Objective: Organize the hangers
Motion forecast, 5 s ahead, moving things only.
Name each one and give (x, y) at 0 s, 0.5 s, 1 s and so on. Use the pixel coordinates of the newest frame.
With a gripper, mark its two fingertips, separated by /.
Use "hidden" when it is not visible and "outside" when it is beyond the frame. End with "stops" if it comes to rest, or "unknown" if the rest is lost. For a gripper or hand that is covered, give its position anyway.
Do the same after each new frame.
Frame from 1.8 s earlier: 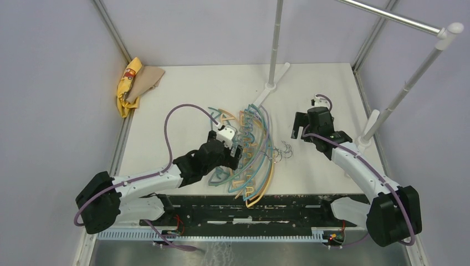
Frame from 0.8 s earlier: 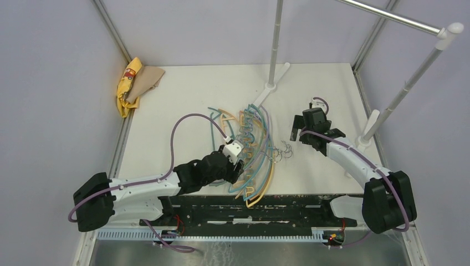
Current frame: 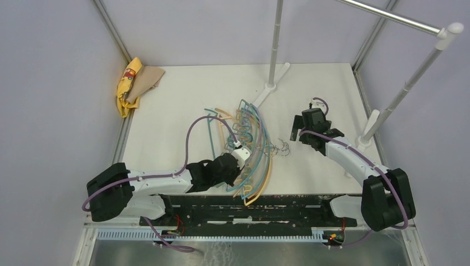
green hanger: (245, 146) (247, 140) (247, 143) (248, 147) (248, 148) (248, 148) (248, 148) (248, 146) (248, 143) (254, 121) (269, 104)
robot's left gripper: (239, 171)/(239, 171) (242, 165)/(242, 165) (244, 164)/(246, 166) (242, 162)/(251, 170) (239, 164)/(249, 171) (239, 160)/(250, 168) (237, 160)/(247, 167) (241, 163)/(248, 168) (245, 165)/(245, 165) (251, 145)/(251, 145) (279, 123)/(279, 123)

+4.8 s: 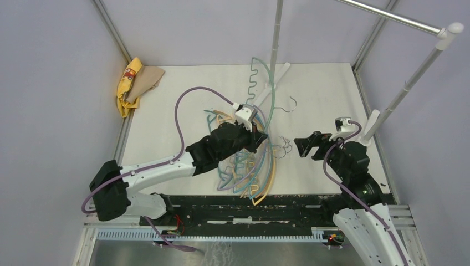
green hanger: (259, 109) (283, 96) (296, 96) (300, 89) (321, 88) (340, 59) (346, 45) (361, 34) (369, 37) (380, 43) (405, 52)
robot's left gripper: (266, 134)/(266, 134) (293, 118)/(293, 118) (311, 112)/(311, 112) (314, 112)/(314, 112) (298, 115)/(310, 126) (263, 143)/(276, 155) (258, 149)/(271, 159) (253, 151)/(267, 162) stops
robot's right gripper: (295, 139)/(312, 138) (286, 140)/(301, 137) (284, 136)/(296, 134) (291, 134)/(292, 134) (311, 134)/(313, 134) (333, 106)/(335, 106) (336, 101)/(338, 101) (345, 94)/(347, 94) (348, 92)/(351, 93) (354, 96)/(357, 96) (367, 105)/(369, 106)

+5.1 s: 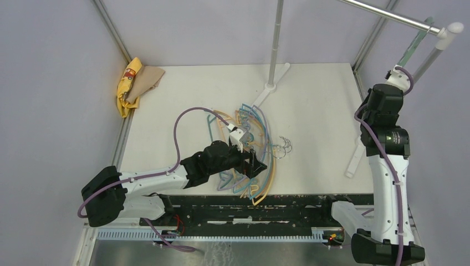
green hanger: (409, 54) (412, 59) (405, 79) (403, 85) (406, 86) (407, 86) (405, 85) (407, 84) (404, 84) stops
purple hanger: (252, 151) (252, 151) (252, 151) (252, 151) (251, 150) (250, 149) (247, 141) (247, 119) (252, 99) (250, 93) (249, 86)
robot's left gripper: (252, 155)/(266, 166) (251, 157)/(265, 167) (251, 159)/(265, 169) (246, 164)/(261, 173) (245, 164)/(260, 173) (251, 167)/(256, 170) (249, 168)/(249, 168) (259, 143)/(259, 143) (264, 112)/(264, 112) (268, 102)/(268, 102) (268, 99)/(268, 99)
robot's right gripper: (369, 106)/(371, 107) (366, 105)/(380, 113) (378, 100)/(404, 116) (382, 94)/(406, 103) (332, 110)/(345, 113) (325, 118)/(338, 120) (321, 118)/(332, 120) (296, 116)/(306, 116) (278, 124)/(288, 121) (256, 131)/(266, 126) (257, 124)/(258, 123)

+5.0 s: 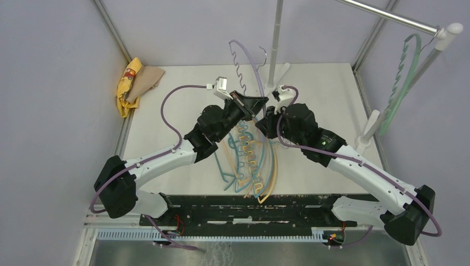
purple hanger: (249, 85) (288, 85) (323, 63) (341, 44) (361, 40) (389, 48) (397, 63) (394, 75) (392, 76) (393, 73) (394, 77)
robot's left gripper: (268, 99)/(268, 99) (257, 117)/(265, 124) (242, 137)/(255, 144) (239, 142)/(252, 149) (237, 145)/(251, 152) (236, 148)/(250, 155) (237, 150)/(251, 157) (237, 152)/(251, 158) (237, 155)/(251, 161) (238, 159)/(252, 165) (245, 167)/(260, 175)
robot's right gripper: (257, 123)/(259, 123) (285, 125)/(287, 124) (316, 109)/(318, 109) (322, 90)/(324, 90) (335, 84)/(337, 85) (357, 88)/(358, 89) (360, 93)/(367, 97) (362, 95)/(384, 109) (373, 99)/(401, 113) (349, 95)/(370, 97) (322, 103)/(338, 103)

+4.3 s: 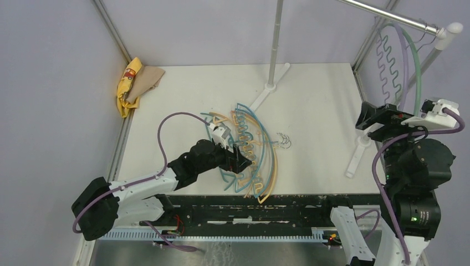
green hanger: (403, 79) (404, 80) (405, 82) (406, 83) (401, 80) (399, 82) (397, 84) (392, 81) stops
purple hanger: (392, 71) (394, 76) (396, 81) (397, 85) (392, 80) (390, 78) (390, 78) (384, 80) stops
blue hanger: (250, 148) (250, 148) (250, 149) (250, 150) (249, 144) (244, 121) (234, 105) (249, 106) (252, 108) (255, 104) (258, 100)
robot's left gripper: (237, 156)/(251, 162) (244, 167)/(259, 175) (255, 154)/(270, 163) (259, 149)/(274, 157) (264, 149)/(267, 150) (265, 142)/(265, 142) (249, 104)/(249, 104) (262, 98)/(262, 98) (264, 100)/(264, 100) (269, 97)/(269, 97) (271, 94)/(271, 94)
robot's right gripper: (366, 100)/(392, 108) (325, 100)/(341, 100) (315, 108)/(328, 107) (308, 111)/(321, 111) (307, 115)/(319, 115) (299, 121)/(310, 120) (276, 135)/(286, 131) (255, 137)/(266, 131) (249, 140)/(260, 133) (248, 138)/(259, 131) (260, 129)/(261, 129)

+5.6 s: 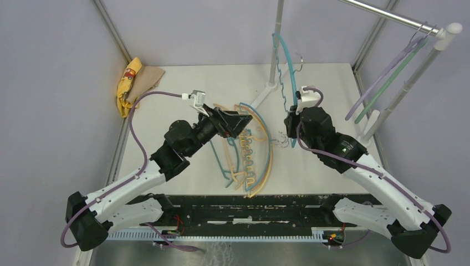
green hanger: (391, 81) (393, 81) (396, 79) (399, 78) (403, 76) (399, 82) (402, 81) stops
purple hanger: (384, 79) (386, 76) (388, 76) (390, 75) (393, 72) (390, 78) (392, 76) stops
blue hanger: (286, 90) (308, 58) (329, 59) (341, 55) (348, 61) (346, 67) (349, 65) (353, 61) (364, 54) (376, 56) (376, 62)
robot's left gripper: (238, 112)/(251, 115) (232, 125)/(247, 129) (224, 127)/(239, 132) (222, 130)/(238, 134) (223, 134)/(239, 138) (225, 136)/(241, 139) (226, 138)/(242, 141) (226, 138)/(242, 141) stops
robot's right gripper: (286, 119)/(288, 119) (299, 91)/(302, 91) (317, 87)/(320, 88) (331, 79)/(333, 79) (335, 83)/(337, 84) (331, 93)/(333, 94) (335, 92)/(337, 93) (341, 88)/(344, 89) (348, 78)/(350, 79) (360, 85)/(362, 86) (355, 88)/(370, 95)

